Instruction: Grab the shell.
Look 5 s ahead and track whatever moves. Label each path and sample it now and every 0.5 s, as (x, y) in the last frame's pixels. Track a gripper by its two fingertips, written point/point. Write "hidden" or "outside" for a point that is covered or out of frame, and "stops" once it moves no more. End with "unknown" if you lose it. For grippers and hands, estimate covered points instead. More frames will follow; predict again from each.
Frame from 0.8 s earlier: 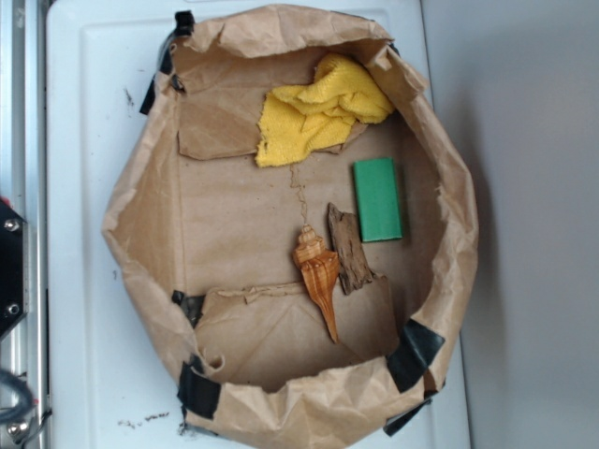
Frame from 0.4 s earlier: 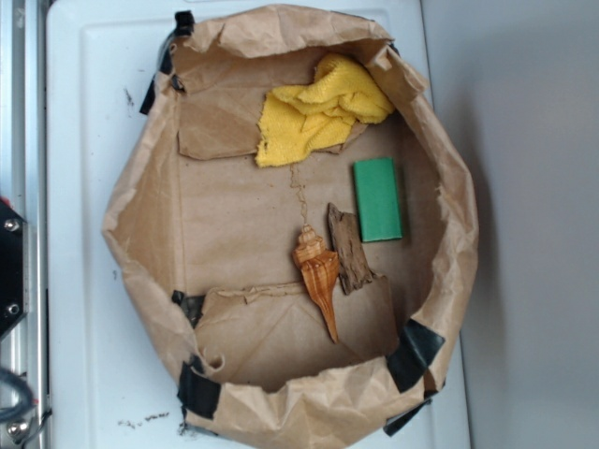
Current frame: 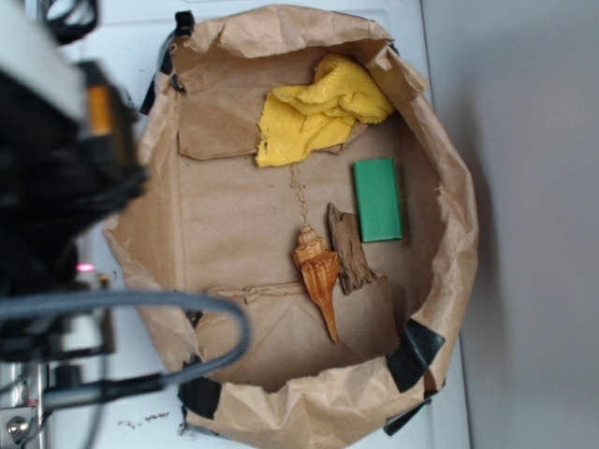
orange spiral seashell: (317, 274) (317, 274) (317, 274) (317, 274) (317, 274) (317, 274) (317, 274) (318, 274) (319, 271) (298, 261) (297, 238)
robot's right gripper: (77, 180)/(89, 328) (189, 174)/(184, 318) (211, 171)/(205, 306) (292, 195)/(251, 294) (314, 215)/(261, 295) (328, 224)/(276, 294) (347, 245)/(292, 309) (360, 240)/(308, 302) (352, 247)/(312, 297) (326, 249)/(294, 292) (316, 215)/(286, 267)

